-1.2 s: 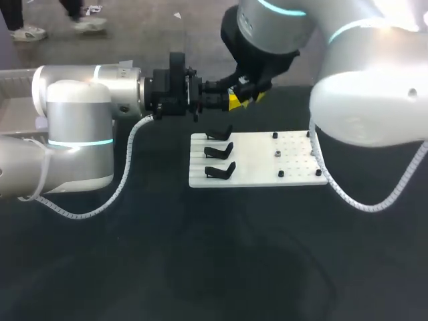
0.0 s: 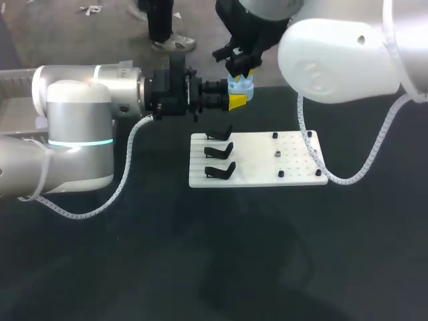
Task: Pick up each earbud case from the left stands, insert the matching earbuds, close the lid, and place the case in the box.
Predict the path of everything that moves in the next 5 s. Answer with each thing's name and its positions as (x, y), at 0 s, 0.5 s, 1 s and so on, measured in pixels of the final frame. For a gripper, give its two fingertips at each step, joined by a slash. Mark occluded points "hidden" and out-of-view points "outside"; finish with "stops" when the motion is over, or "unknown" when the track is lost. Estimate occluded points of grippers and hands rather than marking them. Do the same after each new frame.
robot's right gripper: (238, 78)/(245, 74) (236, 81)/(243, 78) (236, 83)/(243, 80) (236, 84)/(242, 80) (236, 85)/(242, 81) (235, 87)/(242, 83) (235, 87)/(241, 83) (232, 87)/(242, 81) (232, 82)/(245, 75) (237, 59)/(254, 53) (240, 71)/(256, 65)

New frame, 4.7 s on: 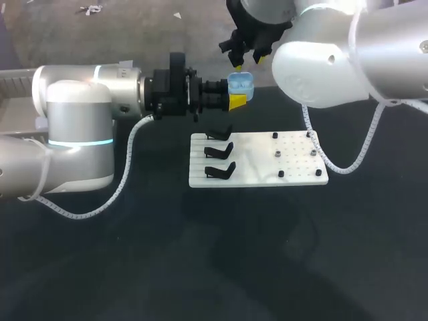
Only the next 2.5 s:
light blue earbud case: (241, 88) (241, 91) (214, 68) (136, 39) (74, 72) (80, 96)
robot's left gripper: (245, 91)/(246, 98) (245, 91)/(246, 98) (225, 70)/(227, 78) (138, 40)/(141, 48) (76, 74)/(81, 80) (81, 98)/(86, 103)
robot's right gripper: (240, 66)/(256, 60) (241, 76)/(258, 70) (245, 64)/(282, 59) (251, 111)/(297, 108) (240, 132)/(289, 130) (238, 137)/(287, 134)

